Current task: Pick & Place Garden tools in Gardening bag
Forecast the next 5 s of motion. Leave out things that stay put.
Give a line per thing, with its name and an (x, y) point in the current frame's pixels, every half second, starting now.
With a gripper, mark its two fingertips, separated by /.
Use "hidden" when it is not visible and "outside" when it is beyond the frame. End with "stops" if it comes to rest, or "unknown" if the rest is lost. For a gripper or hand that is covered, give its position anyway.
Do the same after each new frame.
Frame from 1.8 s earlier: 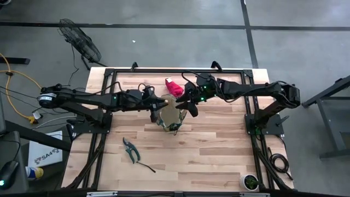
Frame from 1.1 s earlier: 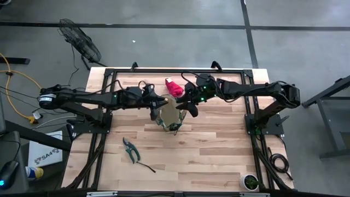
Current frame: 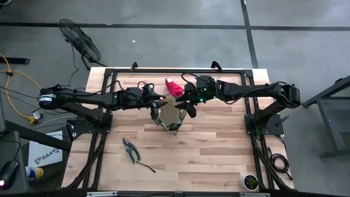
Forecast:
robot's left gripper: (166, 97)/(168, 102) (166, 98)/(166, 99) (164, 97)/(164, 97) (150, 92)/(150, 92) (145, 99)/(145, 99) (151, 103)/(151, 103) (151, 101)/(151, 101) (151, 99)/(151, 99) (150, 102)/(150, 102) stops

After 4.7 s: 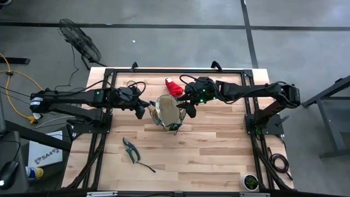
red spray bottle: (174, 88) (174, 88) (174, 88) (174, 88) (174, 88) (174, 88) (174, 88) (174, 89) (174, 87) (174, 88) (173, 97)
robot's left gripper: (149, 104)/(149, 104) (152, 100)/(152, 100) (152, 96)/(152, 96) (149, 94)/(149, 94) (149, 96)/(149, 96) (148, 98)/(148, 98) stops
robot's right gripper: (176, 106)/(177, 100) (172, 99)/(174, 93) (175, 74)/(179, 70) (170, 70)/(176, 67) (166, 72)/(175, 69) (166, 81)/(175, 78) (166, 86)/(175, 84) (168, 87)/(174, 86) (171, 87)/(171, 87) (172, 75)/(172, 75) (168, 76)/(168, 76)

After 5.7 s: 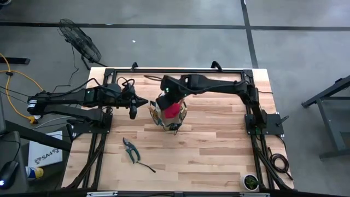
robot's right gripper: (166, 101)/(166, 101) (166, 105)/(167, 104) (164, 105)/(168, 104) (164, 105)/(168, 104) (163, 114)/(166, 112) (174, 122)/(174, 122) (182, 118)/(183, 118) (180, 118)/(187, 115) (175, 121)/(182, 119) (178, 118)/(186, 117) (177, 115)/(184, 114)

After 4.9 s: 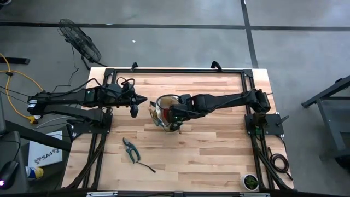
canvas gardening bag: (167, 114) (167, 114) (168, 114) (170, 113) (174, 115) (179, 118) (183, 119) (185, 117) stops
red spray bottle: (170, 115) (170, 114) (170, 115) (170, 115) (174, 117) (179, 118) (183, 118) (184, 115) stops
robot's right gripper: (177, 116)/(185, 115) (176, 120)/(183, 119) (178, 123)/(185, 122) (183, 123)/(183, 123) (194, 124)/(194, 124) (198, 120)/(198, 120) (197, 107)/(197, 107) (194, 104)/(194, 104) (195, 105)/(194, 101) (196, 107)/(194, 99) (197, 107)/(195, 97)

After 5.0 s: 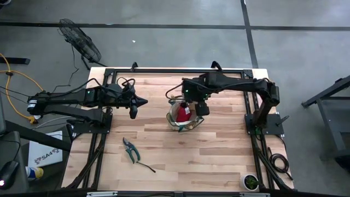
robot's right gripper: (197, 107)/(195, 97) (198, 102)/(200, 93) (196, 109)/(199, 100) (192, 116)/(196, 108) (196, 115)/(199, 108) (203, 113)/(204, 108) (212, 111)/(212, 106) (215, 112)/(214, 108) (216, 113)/(216, 108) (218, 122)/(216, 116) (218, 120)/(217, 114)

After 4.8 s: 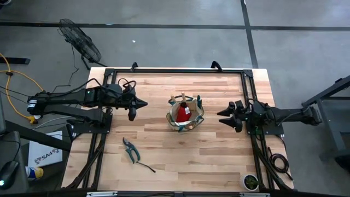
robot's left gripper: (147, 103)/(147, 103) (147, 110)/(147, 110) (148, 127)/(148, 127) (142, 151)/(142, 151) (143, 164)/(142, 168) (146, 165)/(142, 171) (143, 163)/(140, 169) (142, 160)/(138, 166) (143, 163)/(140, 168) (142, 163)/(139, 167) (141, 165)/(140, 166)

